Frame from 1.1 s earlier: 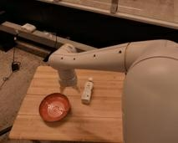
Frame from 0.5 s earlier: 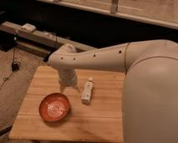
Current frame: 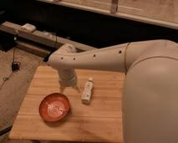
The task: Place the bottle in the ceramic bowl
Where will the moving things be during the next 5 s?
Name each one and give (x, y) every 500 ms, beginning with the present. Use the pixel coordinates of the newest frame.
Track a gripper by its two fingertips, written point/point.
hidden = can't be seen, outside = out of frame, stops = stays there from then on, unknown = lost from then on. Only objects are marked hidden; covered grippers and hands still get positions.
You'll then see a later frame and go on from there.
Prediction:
robot's right gripper: (62, 94)/(80, 92) (62, 94)/(80, 92) (62, 94)/(80, 92) (66, 92)/(83, 90) (78, 87)/(94, 86) (84, 89)/(99, 89) (83, 89)/(97, 89) (81, 90)/(95, 90) (82, 91)/(95, 91) (84, 92)/(92, 91) (87, 91)/(88, 91)

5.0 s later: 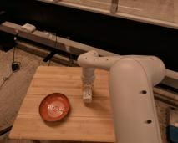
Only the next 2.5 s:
small white bottle: (88, 91) (80, 90) (66, 93) (59, 95) (58, 98) (54, 105)
robot's right gripper: (87, 91)/(88, 91) (80, 89)/(82, 89) (65, 91)/(66, 90) (52, 96)/(64, 92) (46, 99)/(65, 92) (46, 99)/(65, 92)

